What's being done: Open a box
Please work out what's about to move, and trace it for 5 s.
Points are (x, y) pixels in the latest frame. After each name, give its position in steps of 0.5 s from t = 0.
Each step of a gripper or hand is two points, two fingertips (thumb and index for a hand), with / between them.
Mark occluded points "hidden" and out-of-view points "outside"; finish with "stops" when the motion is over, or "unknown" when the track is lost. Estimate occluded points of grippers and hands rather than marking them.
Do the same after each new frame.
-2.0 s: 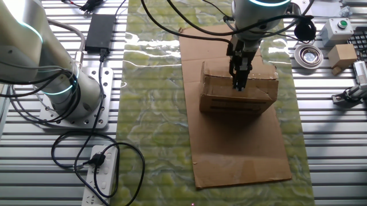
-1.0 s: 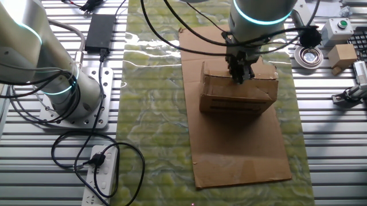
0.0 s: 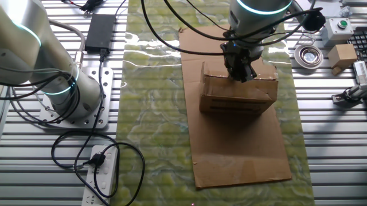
gripper: (232, 77)/(232, 77) (233, 74)/(233, 74) (233, 77)/(233, 77) (232, 76)/(232, 76) (229, 84)/(229, 84) (226, 92)/(226, 92) (233, 102)/(233, 102) (236, 107)/(236, 107) (237, 105)/(237, 105) (234, 103)/(234, 103) (236, 95)/(236, 95)

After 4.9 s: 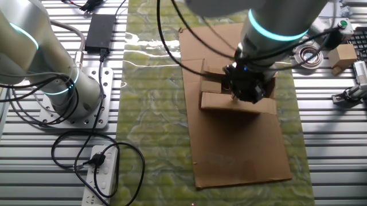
gripper: (236, 99)/(236, 99) (238, 90)/(238, 90) (241, 80)/(241, 80) (242, 75)/(242, 75) (242, 68)/(242, 68) (241, 58)/(241, 58) (241, 59)/(241, 59) (242, 61)/(242, 61) (242, 58)/(242, 58) stops

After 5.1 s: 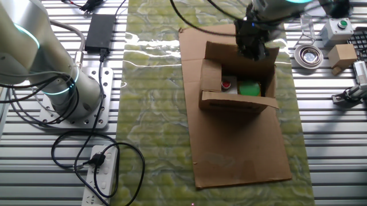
gripper: (241, 54)/(241, 54) (241, 53)/(241, 53) (241, 58)/(241, 58) (241, 54)/(241, 54) (240, 62)/(240, 62) (238, 74)/(238, 74) (229, 76)/(229, 76) (224, 77)/(224, 77) (221, 74)/(221, 74) (218, 70)/(218, 70) (209, 70)/(209, 70)

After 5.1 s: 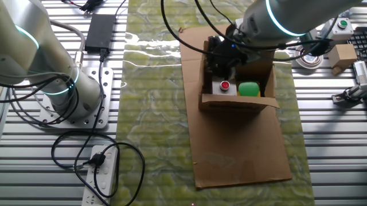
gripper: (207, 69)/(207, 69) (198, 69)/(198, 69) (196, 72)/(196, 72) (195, 74)/(195, 74) (194, 76)/(194, 76) (198, 68)/(198, 68) (226, 72)/(226, 72) (249, 77)/(249, 77) (244, 82)/(244, 82) (246, 84)/(246, 84) (253, 83)/(253, 83)

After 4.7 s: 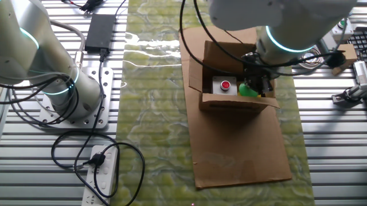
gripper: (248, 84)/(248, 84) (254, 83)/(254, 83) (258, 81)/(258, 81) (253, 83)/(253, 83) (250, 83)/(250, 83) (250, 84)/(250, 84) (253, 84)/(253, 84) (256, 83)/(256, 83) (260, 82)/(260, 82) (264, 80)/(264, 80) (267, 79)/(267, 79)

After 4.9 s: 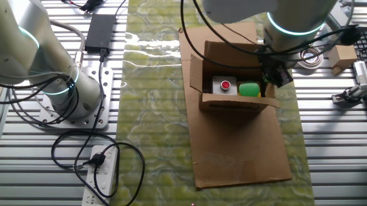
human hand: outside outside outside (322, 85)/(306, 86) (287, 78)/(273, 80) (278, 74)/(267, 77) (278, 70)/(261, 75) (281, 65)/(256, 73) (294, 77)/(276, 80) (338, 92)/(325, 98) outside
gripper: (267, 79)/(267, 79) (267, 77)/(267, 77) (267, 76)/(267, 76) (269, 73)/(269, 73) (269, 71)/(269, 71) (269, 69)/(269, 69) (266, 70)/(266, 70) (264, 70)/(264, 70) (263, 70)/(263, 70) (259, 73)/(259, 73) (254, 80)/(254, 80)

